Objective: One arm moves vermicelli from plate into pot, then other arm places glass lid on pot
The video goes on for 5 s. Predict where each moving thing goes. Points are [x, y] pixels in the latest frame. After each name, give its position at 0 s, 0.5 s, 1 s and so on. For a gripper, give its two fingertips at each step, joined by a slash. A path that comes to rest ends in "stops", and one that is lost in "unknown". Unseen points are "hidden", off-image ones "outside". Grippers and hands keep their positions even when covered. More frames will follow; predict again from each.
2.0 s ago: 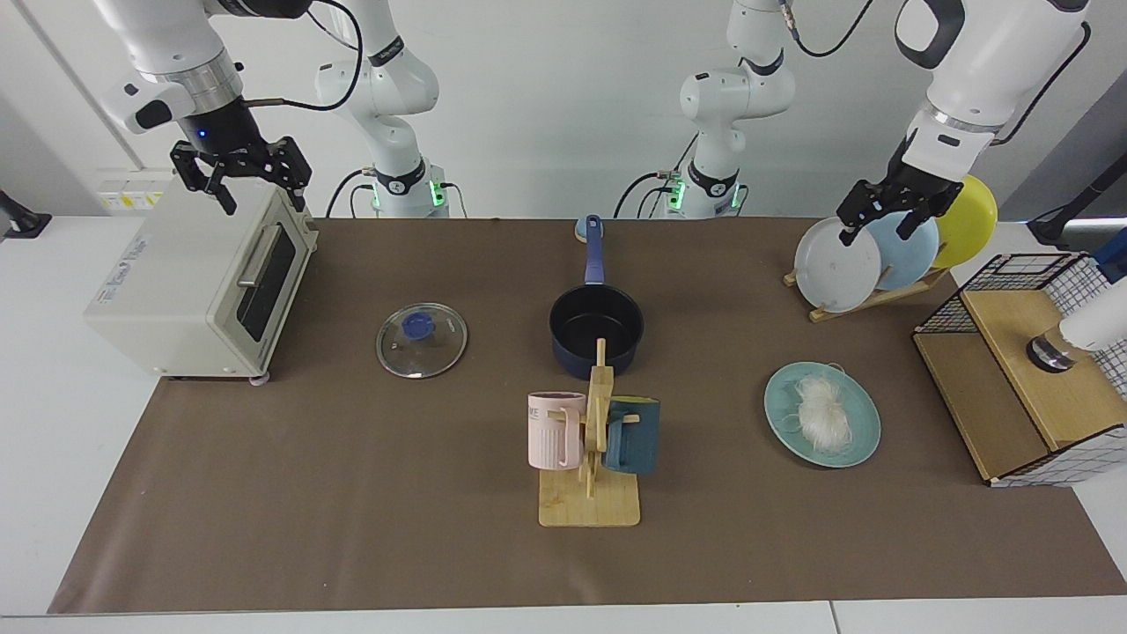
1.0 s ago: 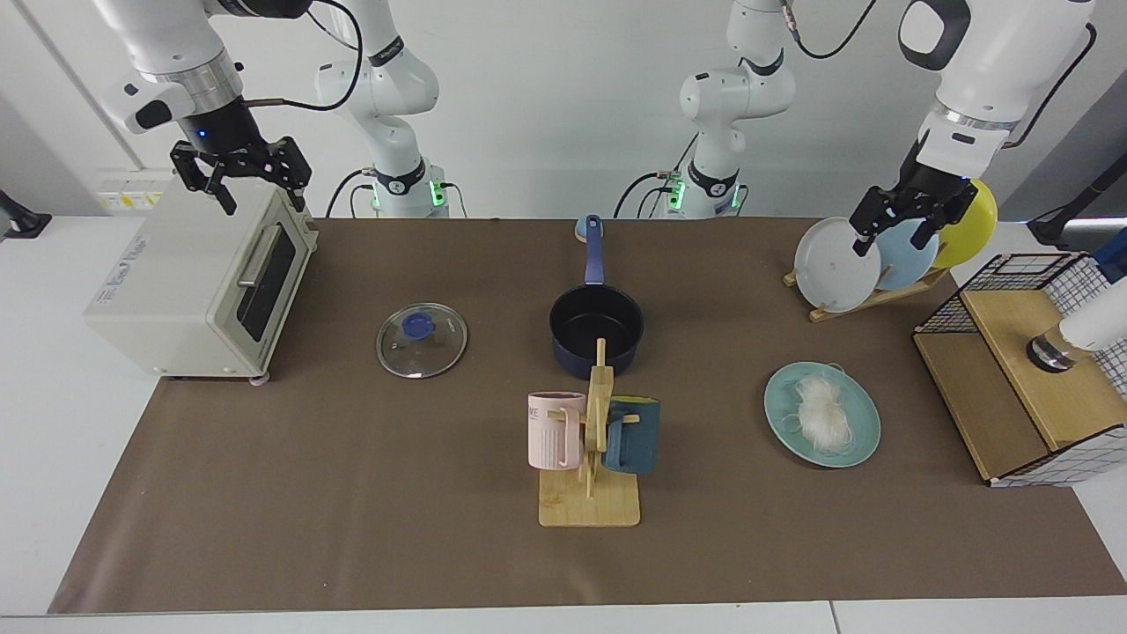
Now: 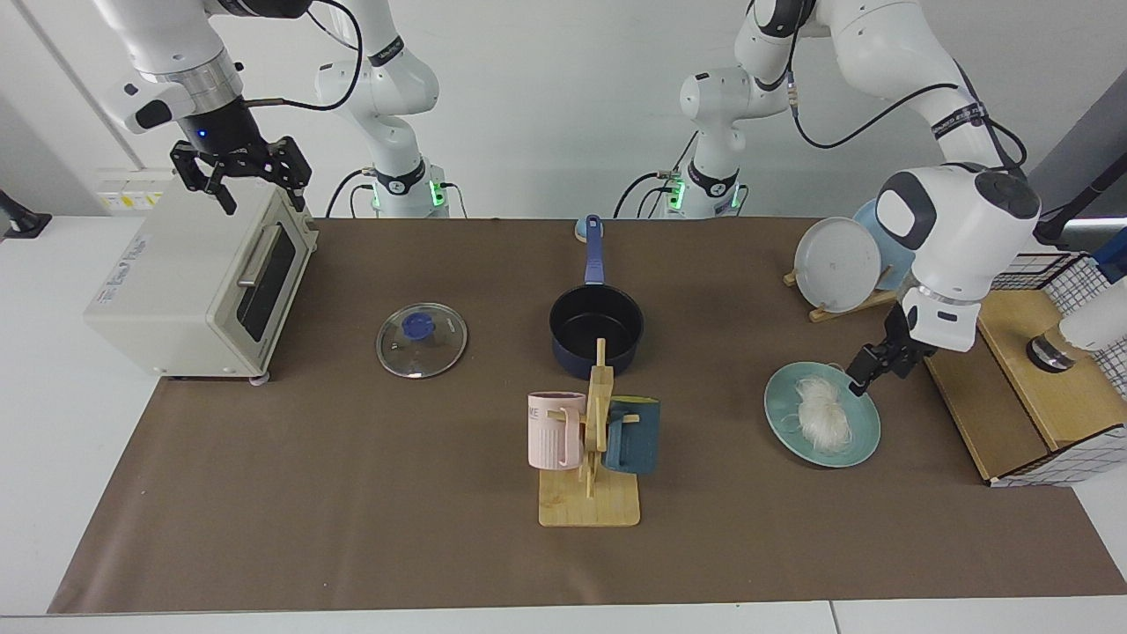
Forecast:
white vermicelli bundle: [822, 414] [822, 414] [822, 414] [824, 417] [822, 416] [707, 360] [611, 323] [592, 324] stops
robot's left gripper: [856, 392]/[897, 376] [806, 426]/[845, 410] [798, 430]/[835, 420] [803, 430]/[826, 425] [800, 422]/[820, 417] [679, 355]/[701, 354] [593, 316]/[613, 317] [578, 320]/[597, 322] [571, 326]/[613, 328] [625, 335]/[673, 330] [719, 302]/[771, 296]
robot's right gripper: [236, 212]/[300, 210] [236, 212]/[300, 209] [255, 222]/[318, 219] [316, 288]/[374, 286] [380, 331]/[434, 329] [397, 348]/[445, 347] [399, 341]/[446, 341] [398, 341]/[439, 340] [414, 345]/[422, 344] [413, 342]/[428, 342] [399, 337]/[440, 336]

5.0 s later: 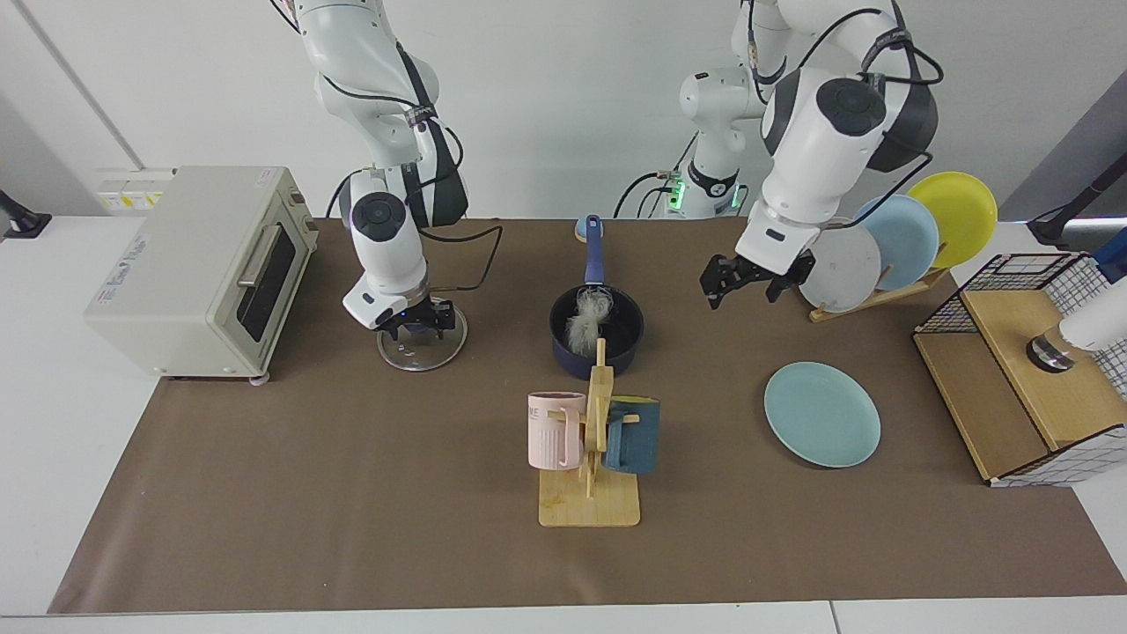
glass lid with blue knob: [423, 333] [423, 333] [423, 324] [418, 313] [479, 296] [557, 282] [583, 292] [592, 306] [598, 318] stops
robot's left gripper: [719, 302]/[771, 296] [785, 249]/[838, 246] [795, 251]/[849, 249] [800, 254]/[853, 252] stops
robot's right gripper: [399, 337]/[440, 336] [404, 334]/[438, 333] [413, 329]/[433, 328] [409, 320]/[430, 319] [467, 302]/[488, 304] [544, 286]/[564, 290] [577, 295]/[595, 300] [580, 314]/[599, 319] [589, 329]/[605, 334] [583, 329]/[593, 332] [581, 330]/[594, 334]

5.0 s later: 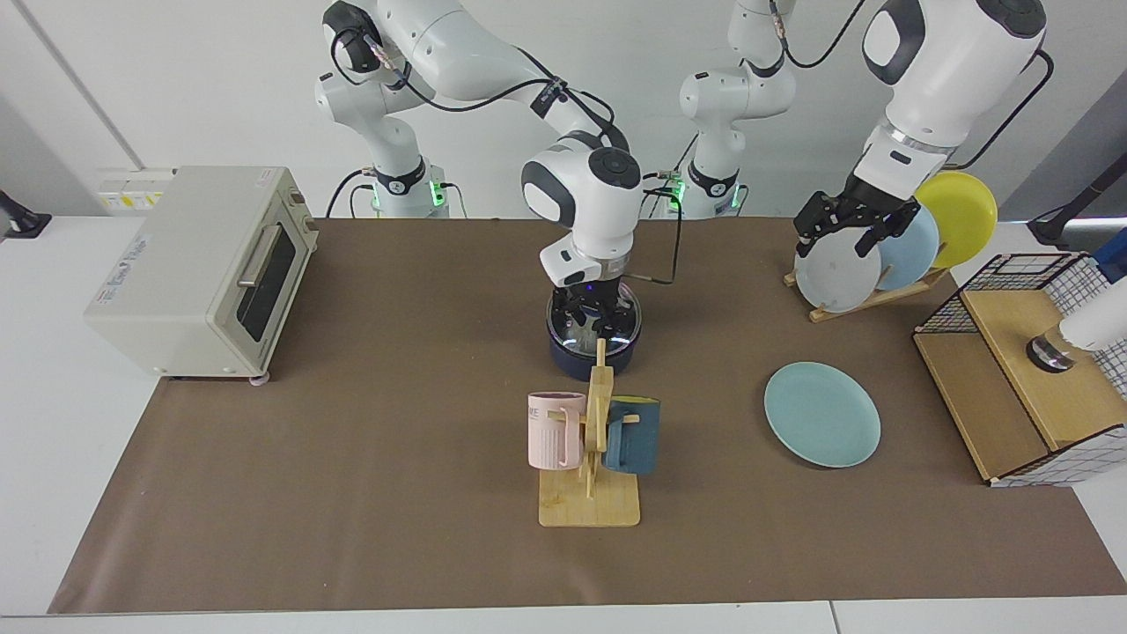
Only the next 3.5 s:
robot's right gripper: [581, 329]/[594, 333] [581, 331]/[594, 335] [577, 330]/[590, 334] [564, 328]/[580, 333] [525, 307]/[573, 316] [436, 295]/[498, 295] [323, 256]/[391, 257] [222, 241]/[287, 246]

